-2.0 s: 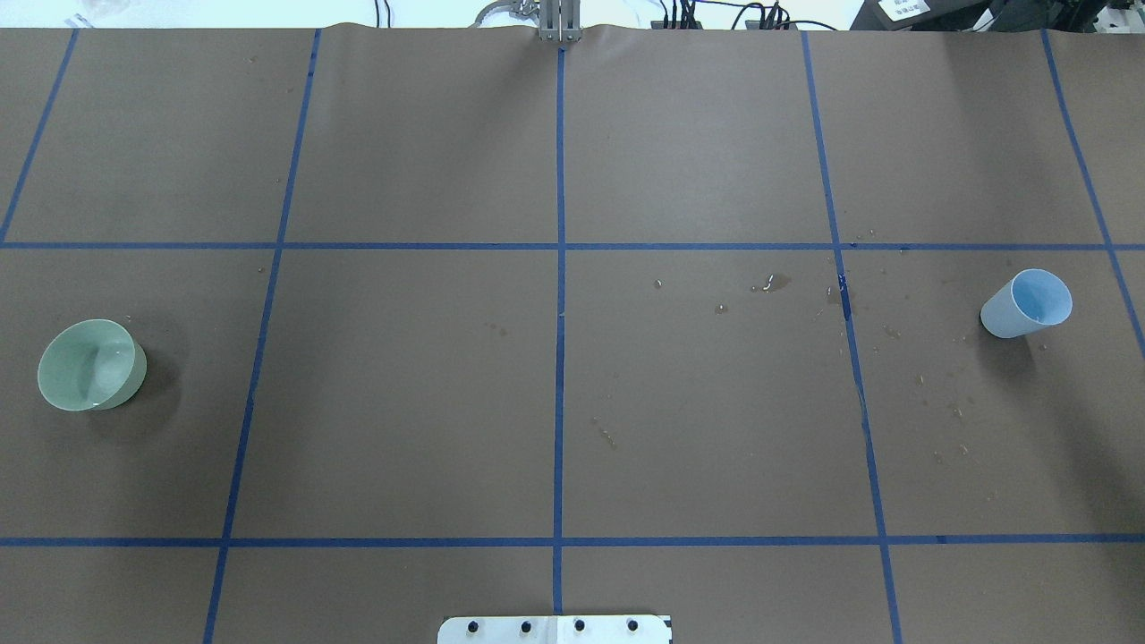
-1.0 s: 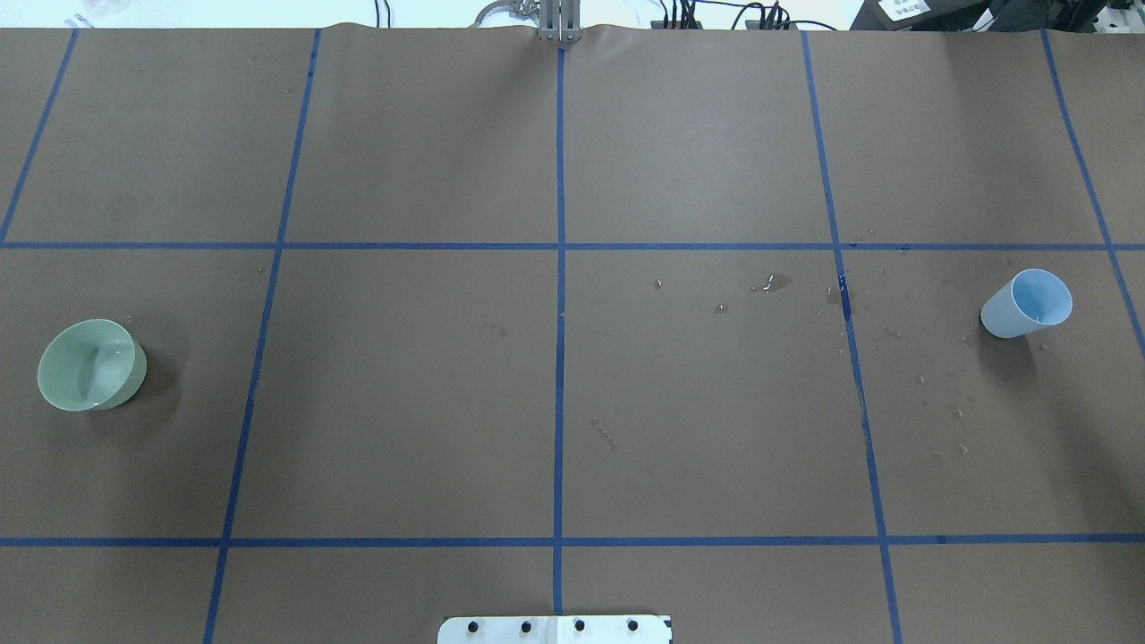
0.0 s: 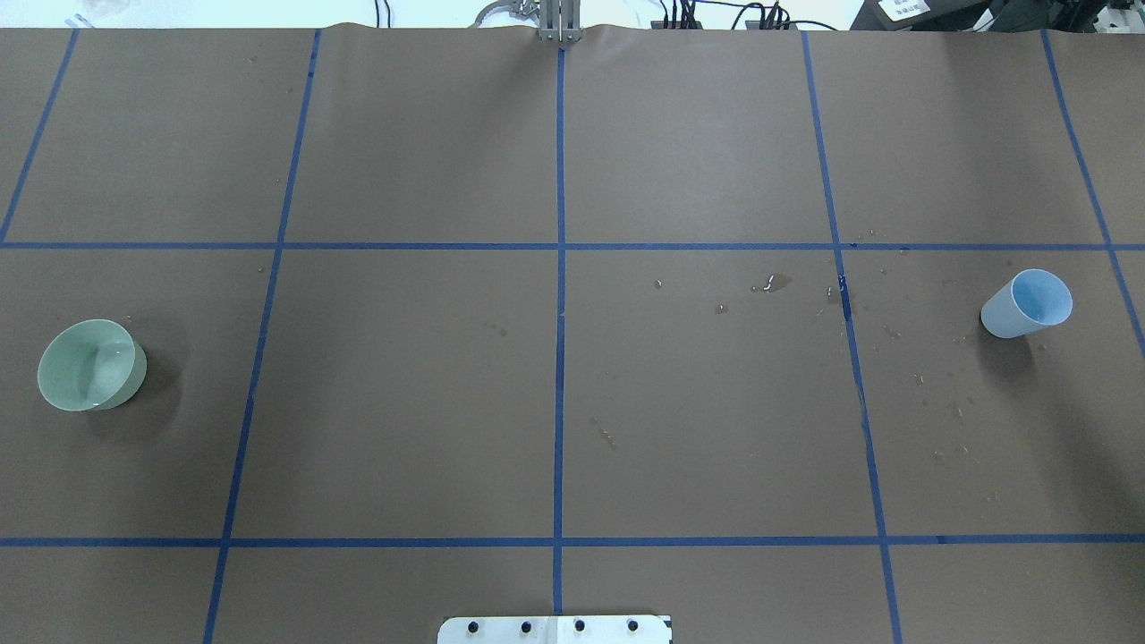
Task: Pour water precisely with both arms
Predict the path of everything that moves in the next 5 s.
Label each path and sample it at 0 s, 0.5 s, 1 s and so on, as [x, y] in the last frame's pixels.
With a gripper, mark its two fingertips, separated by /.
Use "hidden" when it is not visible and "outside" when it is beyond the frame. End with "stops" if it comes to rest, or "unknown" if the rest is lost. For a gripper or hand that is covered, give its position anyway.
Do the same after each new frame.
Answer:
pale green bowl: [91, 365] [91, 365] [91, 365] [91, 365] [91, 365] [170, 358] [318, 344] [467, 331] [541, 346] [572, 364] [569, 367]
robot's left gripper: outside outside outside/[51, 339] [15, 349]/[75, 355] [37, 356]/[68, 359] [88, 347]/[90, 347] [216, 294]/[217, 294] [413, 330]/[415, 330] [520, 359]/[522, 358] [528, 374]/[530, 374] [526, 376]/[528, 376]

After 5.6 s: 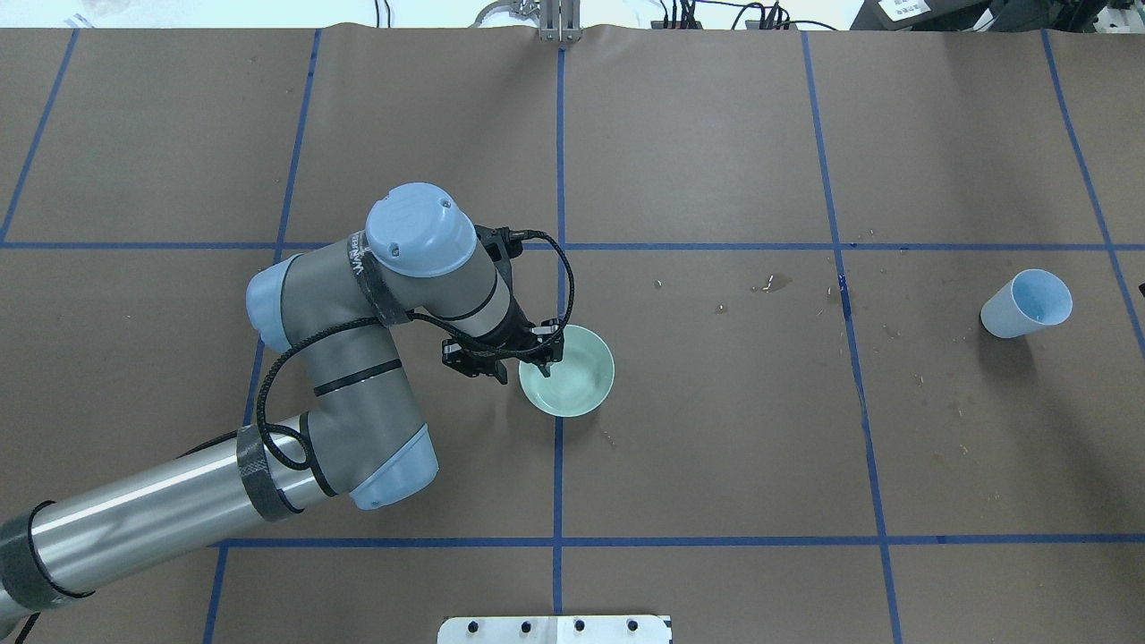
robot's left gripper: [510, 375]/[542, 370] [493, 357]/[560, 344] [490, 348]/[557, 335] [490, 347]/[557, 334] [489, 346]/[556, 333] [488, 345]/[555, 332] [488, 344]/[555, 331] [486, 343]/[553, 330] stops
robot's right gripper: [1141, 297]/outside [1086, 299]/outside [1051, 321]/[1104, 295] [1057, 333]/[1103, 306] [1058, 337]/[1100, 306] [1047, 345]/[1089, 309] [1033, 347]/[1075, 312] [1018, 343]/[1059, 308] [1007, 340]/[1047, 305] [1000, 334]/[1040, 299] [997, 327]/[1038, 293]

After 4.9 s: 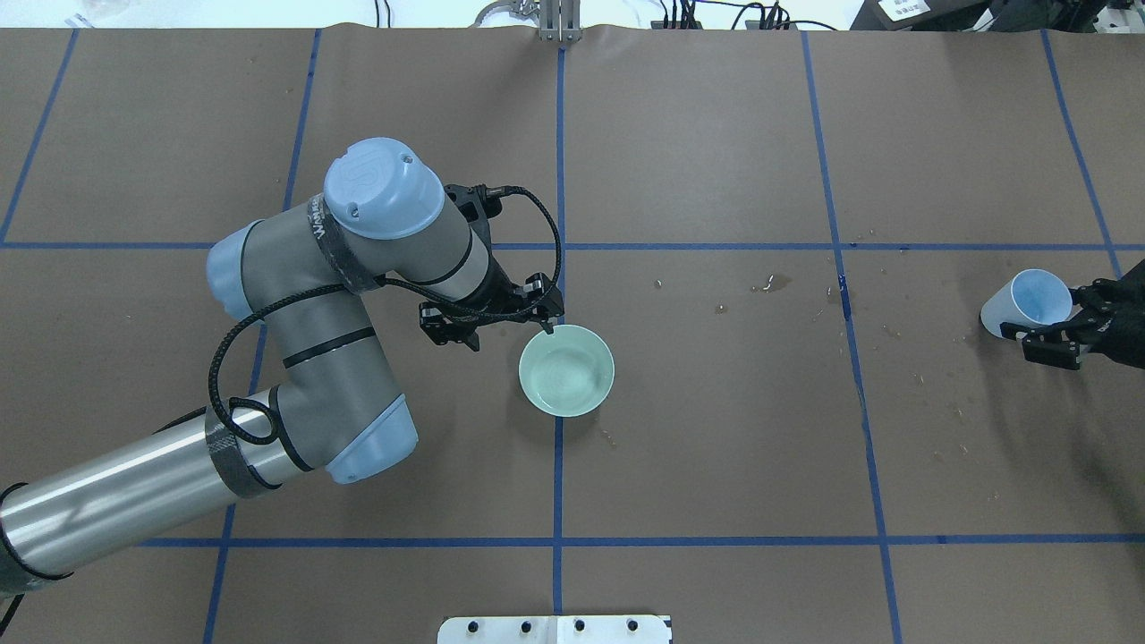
light blue cup: [1027, 302] [1026, 302] [1023, 301] [1010, 291] [932, 259] [813, 269] [689, 334] [630, 365] hidden hidden hidden
robot's left gripper: [480, 341]/[547, 326] [478, 341]/[545, 326] [478, 340]/[544, 325] [475, 331]/[542, 316] [408, 266]/[476, 245] [259, 218]/[324, 205] [177, 193]/[241, 183] [166, 191]/[229, 181] stops
robot's right gripper: [998, 328]/[1039, 294] [995, 325]/[1036, 290] [993, 321]/[1027, 292] [977, 307]/[1007, 281] [915, 272]/[949, 244] [771, 288]/[809, 257] [641, 367]/[682, 329] [609, 390]/[647, 351] [597, 397]/[630, 355] [602, 396]/[628, 350] [609, 396]/[628, 346]

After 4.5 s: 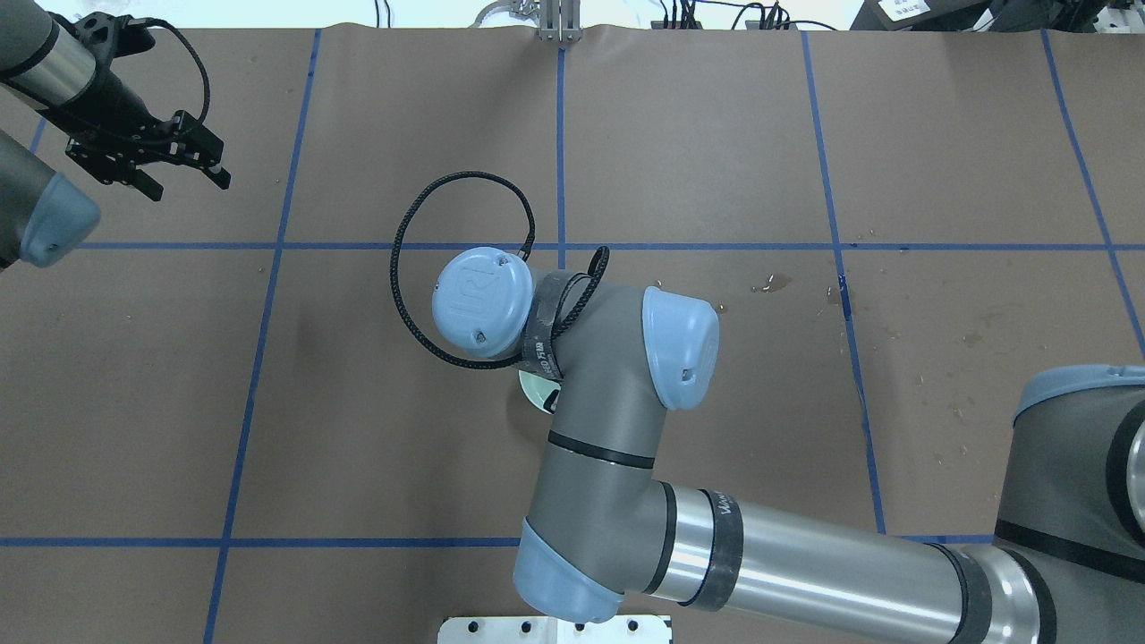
light blue cup: hidden hidden [619, 370] [622, 367] [623, 366] [618, 367] hidden [753, 286] [852, 267] [938, 272] [1012, 276]
robot's right gripper: [601, 396]/[628, 350] [609, 397]/[629, 346] [612, 396]/[627, 344] [624, 395]/[634, 341] [623, 393]/[630, 338] [617, 396]/[624, 340] [626, 387]/[644, 335] [707, 330]/[744, 289] [845, 287]/[881, 257] [942, 283]/[975, 256] [982, 295]/[1010, 269]

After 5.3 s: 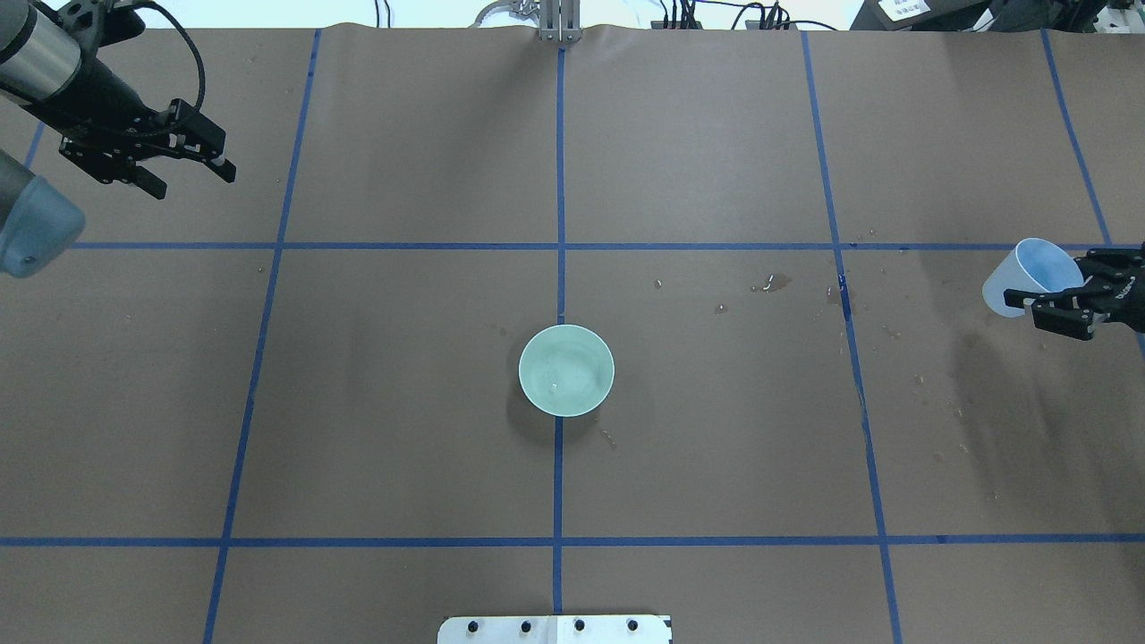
light blue cup: [1032, 277] [1044, 288] [1029, 306] [1028, 314] [1027, 322] stops
robot's left gripper: [167, 192]/[231, 177] [167, 190]/[232, 176] [168, 191]/[232, 176] [167, 191]/[232, 176] [167, 191]/[232, 176] [167, 191]/[232, 176] [167, 190]/[232, 175] [168, 189]/[233, 174] [228, 223]/[295, 205] [389, 323]/[457, 314] [460, 359]/[528, 355]
robot's right gripper: [1001, 296]/[1029, 268] [1012, 307]/[1040, 275] [999, 327]/[1025, 295] [997, 338]/[1023, 304] [999, 348]/[1032, 305] [1005, 351]/[1039, 307] [1039, 375]/[1074, 329] [1094, 387]/[1132, 344] outside outside outside

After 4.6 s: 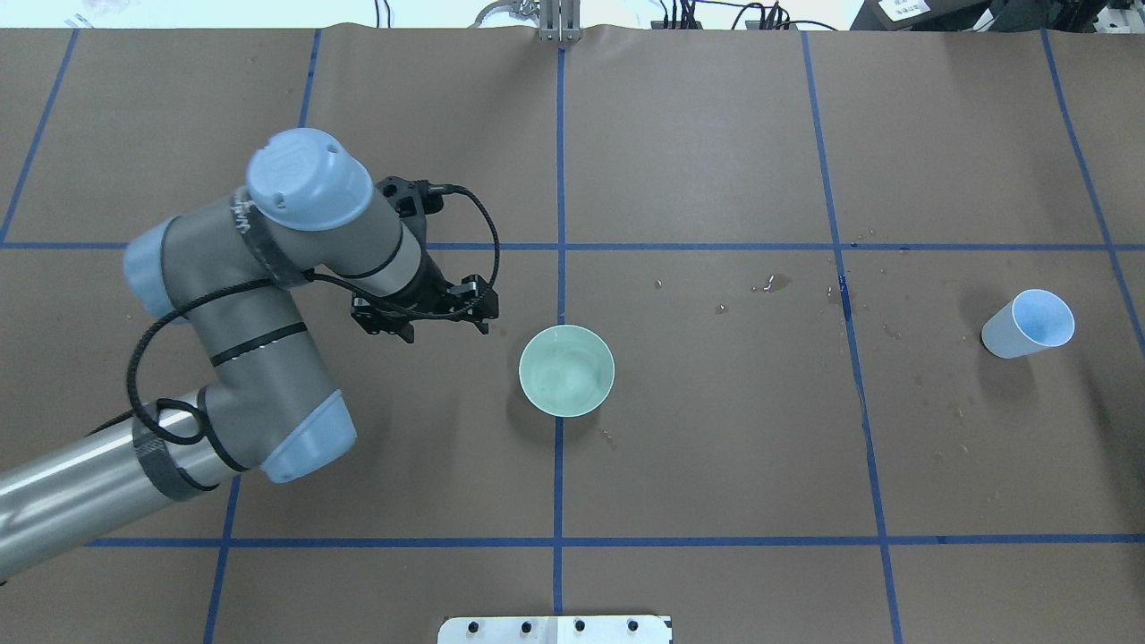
pale green bowl: [565, 370] [565, 370] [565, 371] [565, 372] [455, 330] [311, 299] [124, 326] [82, 338] stops
robot's left gripper: [413, 333]/[481, 325] [469, 363]/[536, 359] [489, 376]/[551, 371] [519, 377]/[526, 377] [473, 323]/[475, 322] [264, 297]/[266, 297] [78, 321]/[80, 322] [37, 332]/[39, 332] [40, 329]/[47, 330] [4, 299]/[55, 310] outside

